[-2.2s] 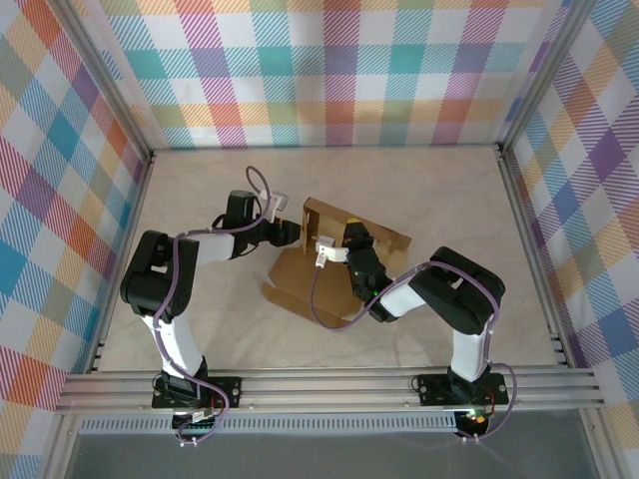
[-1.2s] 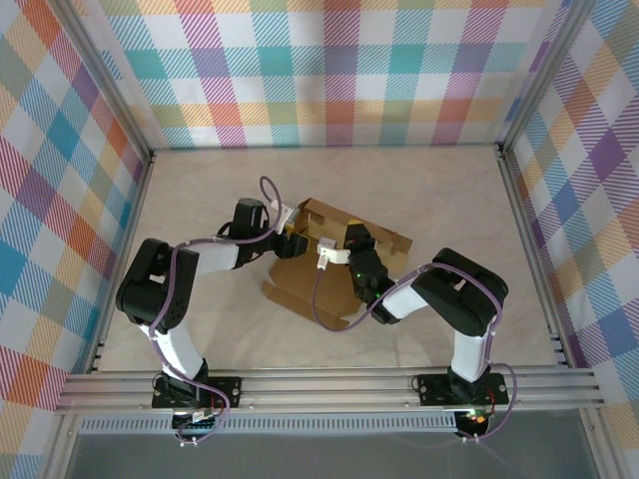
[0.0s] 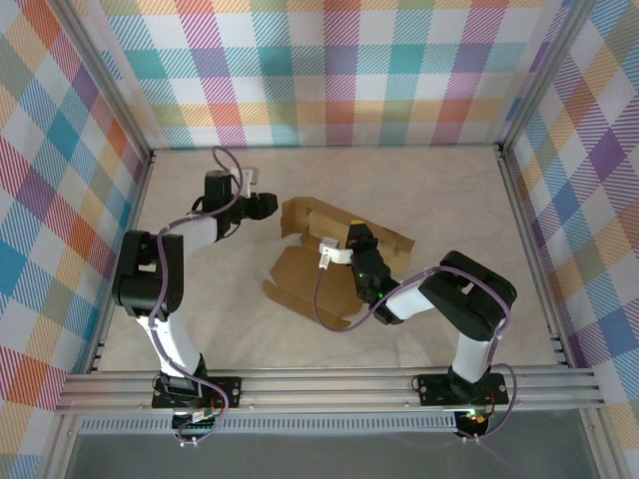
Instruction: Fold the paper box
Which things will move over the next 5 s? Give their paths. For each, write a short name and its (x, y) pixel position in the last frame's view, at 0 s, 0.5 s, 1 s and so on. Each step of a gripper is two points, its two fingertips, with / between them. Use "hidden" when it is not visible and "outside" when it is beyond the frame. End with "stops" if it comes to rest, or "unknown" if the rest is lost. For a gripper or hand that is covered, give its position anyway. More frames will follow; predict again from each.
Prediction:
robot's left gripper: (266, 200)/(278, 200) (288, 214)/(299, 218) (294, 230)/(303, 233) (298, 231)/(307, 235) (303, 227)/(311, 232) (304, 227)/(313, 231) (305, 224)/(313, 228) (307, 223)/(313, 225) (310, 222)/(310, 222) stops
robot's right gripper: (355, 222)/(355, 222) (355, 222)/(355, 222) (355, 222)/(356, 222) (356, 222)/(356, 222) (355, 223)/(355, 223) (353, 225)/(353, 224) (352, 226)/(352, 225) (351, 225)/(351, 225) (350, 224)/(351, 224) (348, 227)/(348, 223) (339, 248)/(348, 224)

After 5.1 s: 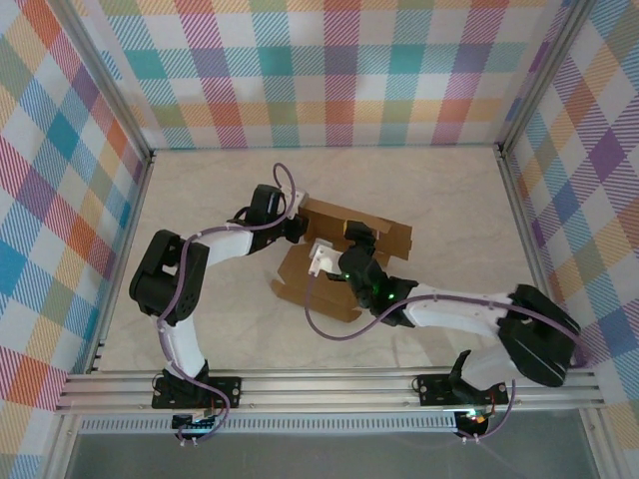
brown cardboard box: (339, 257) (334, 265) (331, 271) (332, 272) (328, 272) (332, 270) (338, 268) (340, 269) (339, 276) stops
robot's left gripper: (307, 222)/(307, 223) (302, 231)/(302, 231) (301, 232)/(302, 233) (301, 233)/(304, 235) (302, 231)/(304, 232) (302, 229)/(304, 230) (306, 232)/(306, 232) (310, 234)/(310, 234) (308, 239)/(308, 239) (309, 241)/(310, 241) (307, 240)/(312, 243)
robot's right gripper: (335, 251)/(348, 224) (335, 203)/(366, 190) (314, 212)/(332, 218) (308, 217)/(321, 225) (308, 216)/(319, 225) (309, 216)/(318, 225) (321, 210)/(336, 222) (333, 188)/(352, 192) (323, 204)/(337, 215) (315, 218)/(325, 227) (314, 221)/(323, 229)

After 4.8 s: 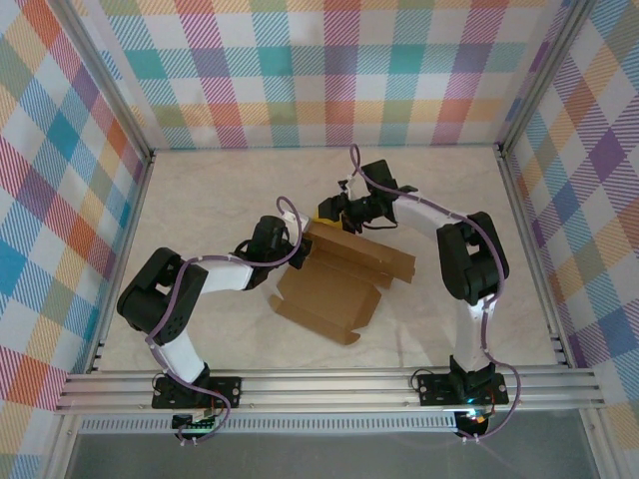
brown cardboard box: (339, 279) (340, 280) (340, 281) (338, 282) (334, 282) (336, 280) (338, 279) (336, 280) (339, 279) (350, 266) (352, 242)
robot's left gripper: (308, 240)/(310, 241) (303, 243)/(312, 248) (305, 240)/(312, 244) (310, 238)/(311, 239) (309, 237)/(314, 238) (312, 236)/(315, 237) (312, 235)/(318, 237) (316, 237)/(317, 237) (318, 239)/(318, 239) (316, 233)/(317, 233) (319, 215)/(319, 215)
robot's right gripper: (314, 220)/(322, 229) (314, 222)/(322, 230) (314, 224)/(322, 232) (314, 223)/(322, 232) (315, 223)/(322, 232) (315, 222)/(322, 231) (316, 223)/(322, 232) (316, 223)/(322, 232) (316, 219)/(327, 232) (369, 181)/(385, 196) (411, 193)/(429, 206)

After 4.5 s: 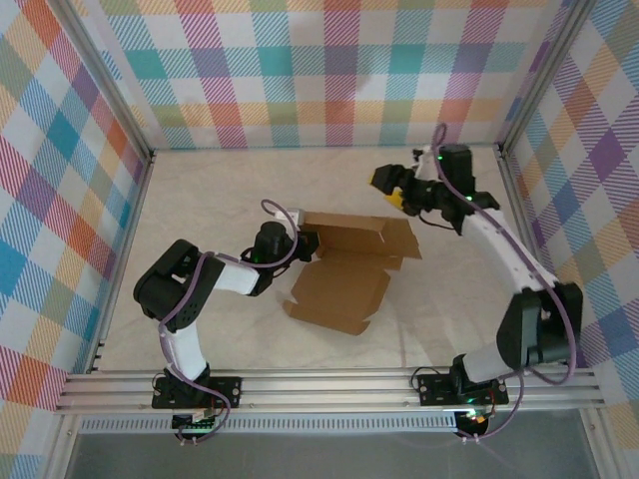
brown cardboard box: (350, 266) (352, 242) (352, 223) (352, 215) (351, 215) (350, 215) (349, 215) (348, 213) (349, 214) (350, 217) (352, 220)
robot's left gripper: (316, 233)/(317, 233) (318, 215)/(319, 215) (321, 208)/(321, 207) (323, 207)/(323, 207) (324, 209)/(324, 209) (324, 211)/(324, 211) (326, 210)/(326, 210) stops
robot's right gripper: (368, 182)/(384, 196) (412, 192)/(429, 205) (412, 212)/(420, 225) (387, 211)/(392, 220) (377, 209)/(381, 219) (396, 216)/(402, 226) (388, 204)/(391, 215) (383, 204)/(384, 213) (377, 203)/(379, 211) (377, 210)/(378, 214) (379, 214)/(380, 217)

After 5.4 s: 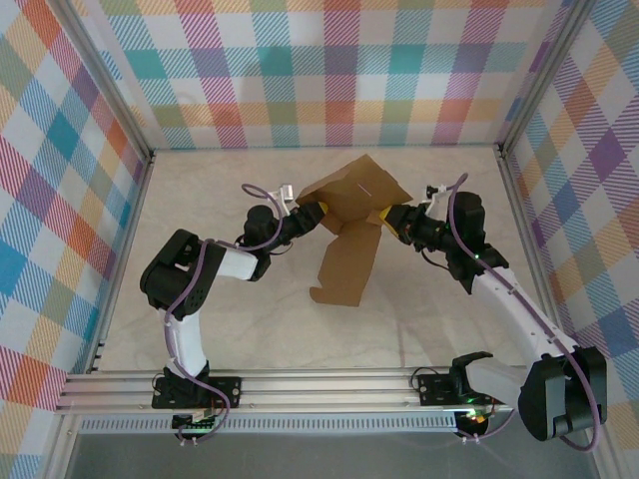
brown cardboard box: (353, 223) (355, 221) (354, 220) (350, 221) (350, 221) (350, 222) (342, 217) (337, 219) (335, 224) (334, 229) (333, 232)
robot's left gripper: (322, 209)/(327, 206) (321, 213)/(327, 208) (321, 214)/(324, 211) (321, 213)/(322, 212) (322, 215)/(323, 214) (322, 214)/(323, 214) (306, 213)/(307, 212) (299, 212)/(300, 211) (298, 212)/(300, 211) (296, 216)/(298, 215) (290, 217)/(292, 216)
robot's right gripper: (381, 215)/(382, 217) (381, 214)/(383, 217) (382, 213)/(383, 216) (378, 213)/(379, 216) (378, 214)/(379, 216) (377, 213)/(382, 222) (388, 191)/(405, 204) (320, 160)/(345, 160) (316, 163)/(337, 160) (319, 170)/(333, 169) (320, 177)/(334, 177)

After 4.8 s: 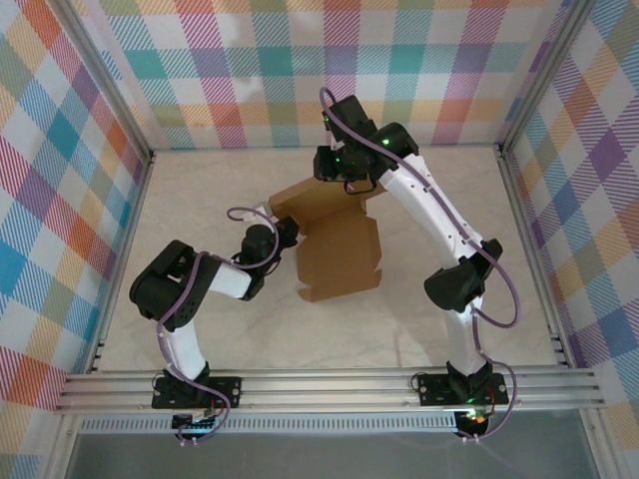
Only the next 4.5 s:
brown cardboard box: (333, 232) (332, 233) (332, 231) (337, 226) (338, 226) (338, 229) (338, 233) (342, 237) (344, 257) (345, 262)
robot's left gripper: (292, 219)/(294, 218) (290, 217)/(292, 216) (290, 217)/(292, 216) (292, 217)/(293, 217) (299, 219)/(299, 219) (302, 221)/(303, 221) (302, 221)/(302, 221) (303, 222)/(304, 222) (299, 248)/(299, 248) (298, 256)/(299, 255)
robot's right gripper: (320, 170)/(331, 170) (321, 182)/(333, 183) (321, 181)/(327, 182) (315, 180)/(336, 182) (408, 162)/(432, 171) (397, 173)/(408, 179) (377, 183)/(386, 186) (361, 195)/(372, 194) (368, 215)/(378, 214) (364, 223)/(373, 221)

